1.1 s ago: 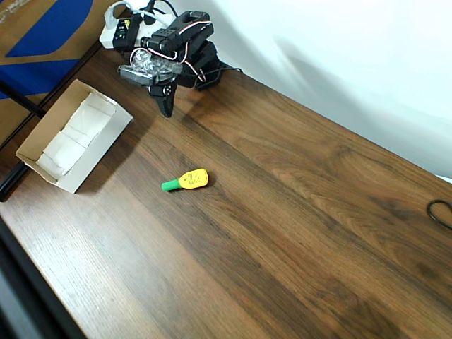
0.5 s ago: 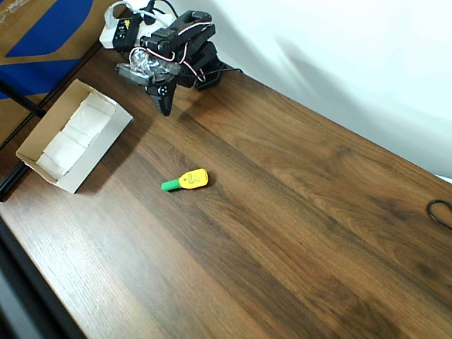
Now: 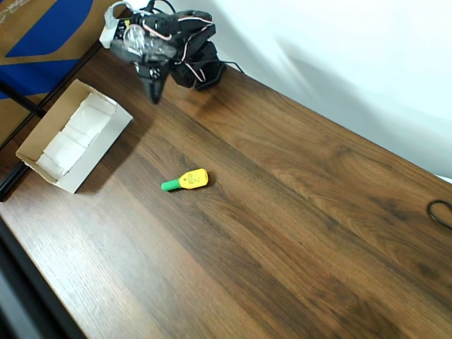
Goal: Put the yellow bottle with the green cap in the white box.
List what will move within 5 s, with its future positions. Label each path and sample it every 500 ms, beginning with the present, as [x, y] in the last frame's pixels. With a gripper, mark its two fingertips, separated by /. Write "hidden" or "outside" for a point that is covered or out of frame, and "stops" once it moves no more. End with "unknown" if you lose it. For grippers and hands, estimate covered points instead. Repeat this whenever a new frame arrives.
yellow bottle with green cap: [188, 180] [188, 180] [188, 180] [188, 180] [188, 180] [188, 180] [188, 179] [188, 176] [188, 172] [181, 162] [155, 147]
gripper: [129, 106]/[129, 106] [132, 113]/[132, 113] [124, 131]/[130, 133] [133, 160]/[146, 161] [160, 178]/[177, 177] [172, 190]/[189, 188] [169, 199]/[189, 197] [172, 198]/[193, 196] [176, 198]/[196, 195] [176, 196]/[182, 196] [135, 176]/[142, 176]

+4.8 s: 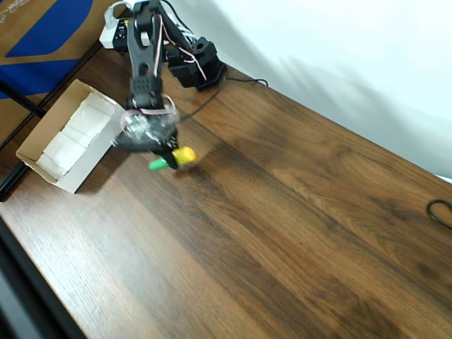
yellow bottle with green cap: [174, 158] [125, 130] [92, 108] [69, 99] [57, 115] [62, 126] [79, 138] stops
gripper: [159, 190]/[166, 190] [92, 147]/[98, 149] [46, 111]/[47, 114] [26, 99]/[25, 102] [18, 116]/[17, 120] [18, 119]/[15, 128] [22, 118]/[22, 118] [46, 115]/[46, 115] [95, 109]/[95, 109] [119, 121]/[119, 121] [142, 125]/[142, 125]

